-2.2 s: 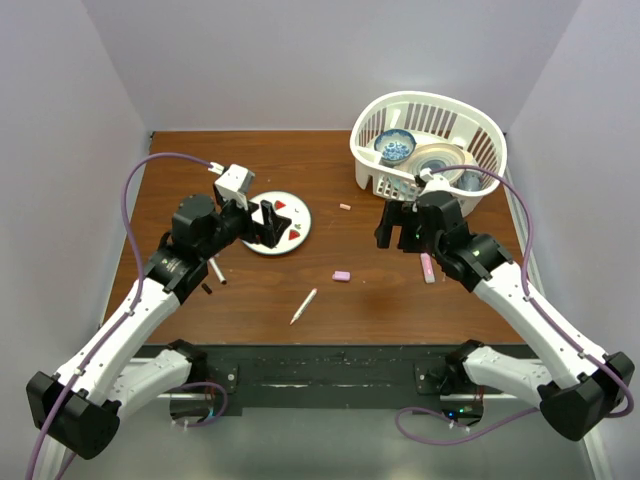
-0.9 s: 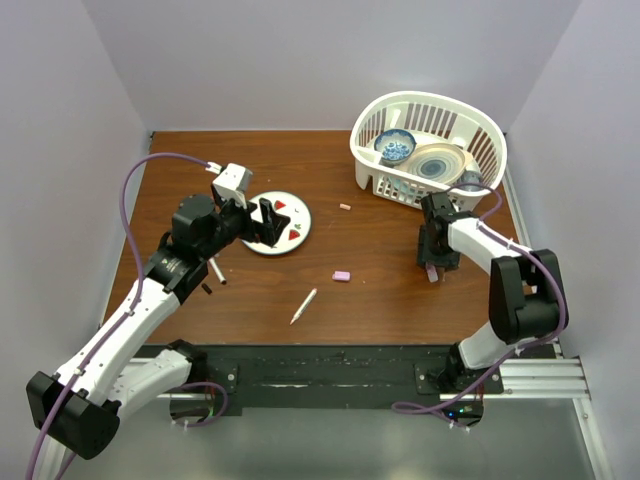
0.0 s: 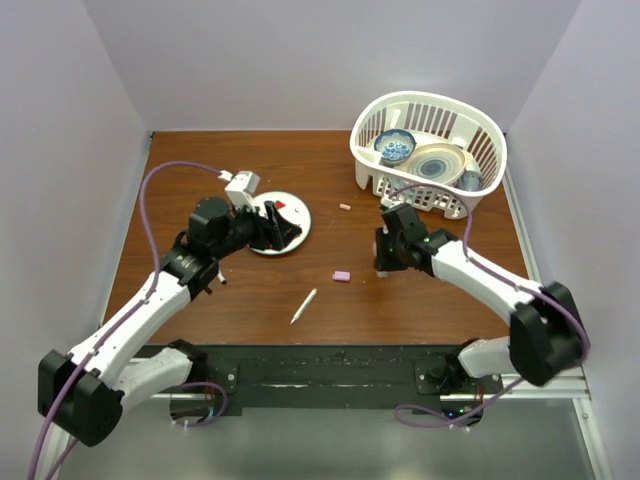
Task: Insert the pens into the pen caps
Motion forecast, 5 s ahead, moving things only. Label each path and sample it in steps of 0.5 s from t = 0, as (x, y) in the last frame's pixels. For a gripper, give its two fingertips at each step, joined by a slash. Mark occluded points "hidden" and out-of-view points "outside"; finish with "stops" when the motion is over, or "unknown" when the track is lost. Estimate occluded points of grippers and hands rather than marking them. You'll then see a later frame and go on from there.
pink highlighter pen: (380, 258) (347, 246) (339, 243) (335, 241) (336, 249) (334, 255) (330, 256) (305, 229) (270, 227) (268, 228) (264, 226)
robot's left gripper: (279, 225)/(300, 229) (315, 250)/(331, 261) (320, 246)/(335, 259) (332, 253)/(333, 254) (332, 263)/(333, 265) (335, 268)/(338, 276) (340, 270)/(341, 271) (305, 234)/(308, 237) (272, 231)/(276, 234) stops
robot's right gripper: (379, 264)/(385, 263) (342, 252)/(347, 253) (331, 250)/(336, 252) (328, 248)/(333, 250) (338, 243)/(346, 243) (338, 245)/(339, 244) (334, 251)/(336, 249) (350, 266)/(365, 278) (352, 267)/(363, 286) (344, 265)/(353, 285) (340, 268)/(347, 286)

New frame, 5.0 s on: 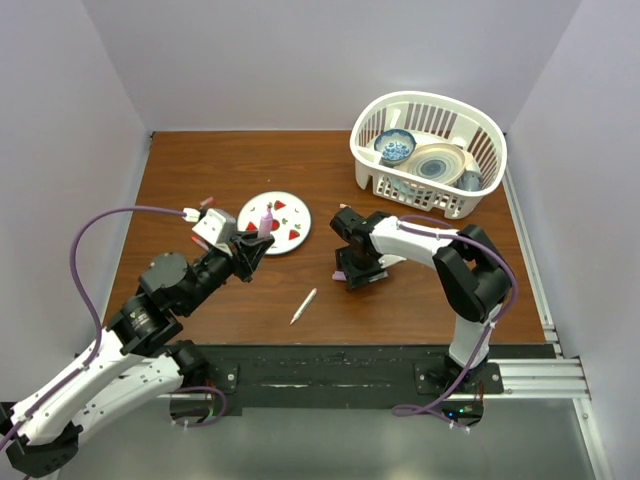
pink highlighter pen: (264, 226) (265, 228) (279, 245) (301, 267) (308, 269) (309, 268) (308, 268) (306, 267) (306, 268) (305, 274) (303, 277)
pink highlighter cap: (341, 276) (341, 278) (342, 260) (328, 235) (321, 232) (318, 237) (319, 237) (319, 236) (313, 243) (311, 253) (312, 257)
robot's left gripper: (268, 233)/(272, 236) (269, 234)/(273, 237) (280, 248)/(283, 250) (308, 276)/(310, 279) (311, 275)/(313, 278) (311, 276)/(313, 278) (309, 275)/(311, 277) (308, 275)/(310, 277) (307, 274)/(310, 276) (305, 283)/(308, 285) (305, 285)/(307, 287)
robot's right gripper: (340, 268)/(347, 286) (343, 274)/(346, 280) (347, 256)/(353, 259) (324, 228)/(330, 230) (320, 227)/(325, 229) (314, 235)/(320, 236) (318, 234)/(324, 234) (317, 233)/(324, 234) (310, 241)/(316, 241) (307, 257)/(314, 257) (307, 260)/(313, 260)

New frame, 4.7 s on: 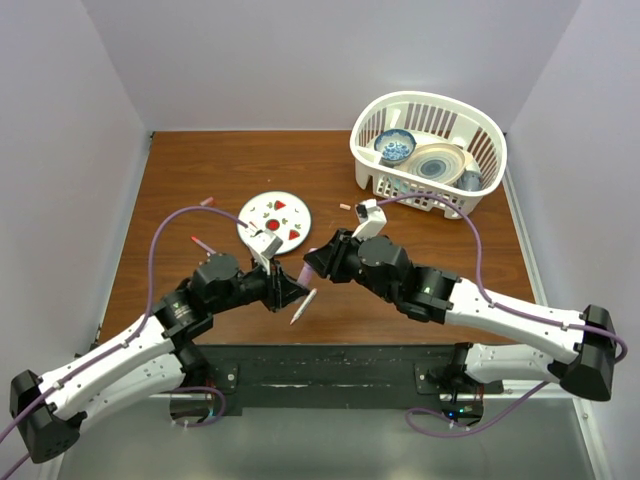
pink highlighter pen: (304, 278) (303, 277) (297, 258) (303, 273) (308, 285) (310, 290) (313, 292) (315, 292) (316, 286) (325, 262) (335, 266)
pink highlighter cap: (311, 258) (312, 257) (303, 238) (309, 255) (316, 266) (315, 270) (319, 272) (321, 272) (324, 267) (330, 241) (337, 247)
robot's left gripper: (304, 284)/(307, 286) (304, 283)/(306, 286) (302, 264)/(304, 267) (311, 283)/(312, 287) (314, 292)/(314, 296) (317, 292)/(317, 297) (320, 297)/(320, 301) (320, 296)/(320, 299) (321, 292)/(321, 295) (326, 266)/(329, 267) (336, 272)/(340, 272)
robot's right gripper: (306, 259)/(313, 259) (307, 259)/(313, 258) (302, 274)/(319, 269) (308, 276)/(325, 257) (306, 269)/(320, 250) (309, 260)/(312, 256) (313, 271)/(316, 267) (314, 271)/(316, 268) (318, 263)/(321, 261) (361, 251)/(383, 248) (393, 251)/(419, 255)

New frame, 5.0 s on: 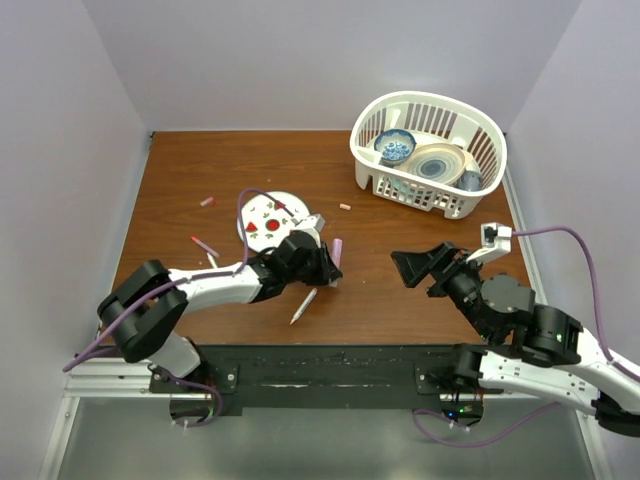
pink highlighter pen: (335, 266) (338, 277) (342, 284) stops
pink highlighter cap: (337, 247) (339, 260) (344, 267) hidden hidden hidden hidden hidden hidden hidden hidden
white pen with peach tip: (303, 306) (303, 306) (303, 306) (303, 306) (303, 306) (301, 305) (288, 301) (276, 296) hidden hidden (283, 288)
robot's left gripper: (336, 274)/(339, 274) (338, 287)/(342, 286) (336, 287)/(352, 285) (270, 248)/(299, 244) (209, 249)/(245, 246) (168, 254)/(203, 243) (165, 254)/(199, 243) (163, 255)/(196, 244) (156, 257)/(187, 245) (153, 258)/(183, 246) (152, 258)/(181, 247)
robot's right gripper: (392, 252)/(419, 255) (381, 254)/(410, 258) (378, 257)/(408, 259) (340, 276)/(373, 260) (318, 297)/(337, 269) (310, 316)/(311, 293) (308, 310)/(308, 304) (302, 314)/(300, 290) (280, 307)/(273, 285) (278, 306)/(272, 287) (276, 297)/(275, 291)

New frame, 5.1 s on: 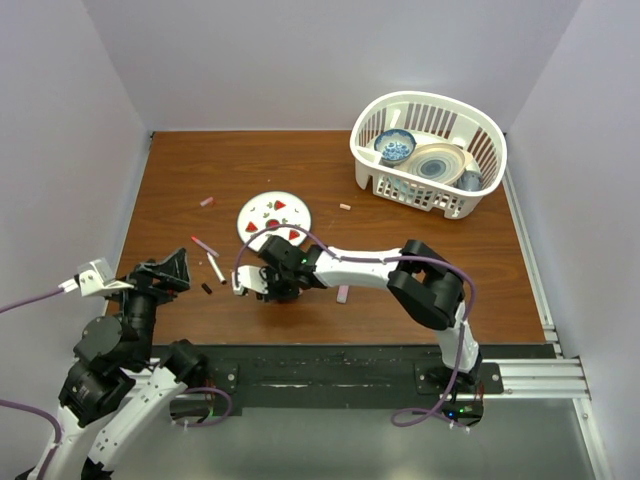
white pen with peach tip: (283, 288) (302, 287) (309, 254) (311, 251) (309, 254) (303, 253) (289, 244) (267, 241) (260, 240) stops
robot's left gripper: (152, 258)/(181, 247) (200, 255)/(225, 251) (259, 268)/(279, 270) (298, 264)/(310, 268) (311, 262)/(316, 266) (314, 267)/(314, 267) (298, 257)/(298, 257) (267, 253)/(268, 254) (261, 251)/(262, 251) stops
robot's right gripper: (278, 295)/(278, 292) (301, 286)/(301, 286) (308, 246)/(308, 246) (312, 243)/(312, 243) (309, 247)/(309, 247) (305, 250)/(309, 249) (329, 213)/(344, 207) (331, 200)/(343, 193) (339, 207)/(351, 199) (338, 209)/(349, 201) (339, 211)/(346, 206)

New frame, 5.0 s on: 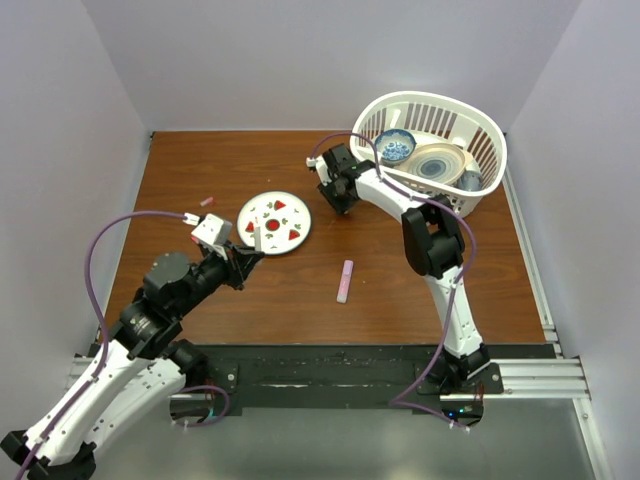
white pen with peach tip: (258, 239) (252, 239) (231, 237) (210, 233) (204, 234) stops
small peach pen cap: (345, 211) (346, 228) hidden hidden (314, 282) stops
robot's left gripper: (260, 250)/(261, 250) (257, 249)/(257, 249) (237, 245)/(237, 245) (221, 241)/(222, 242) (214, 241)/(215, 241) stops
robot's right gripper: (340, 211)/(346, 206) (345, 229)/(345, 229) (316, 266)/(316, 266) (315, 283)/(313, 278) (294, 263)/(303, 255) (298, 270)/(308, 277) (321, 273)/(327, 281) (320, 273)/(325, 281) (318, 276)/(321, 282) (316, 279)/(318, 283) (311, 281)/(315, 287)

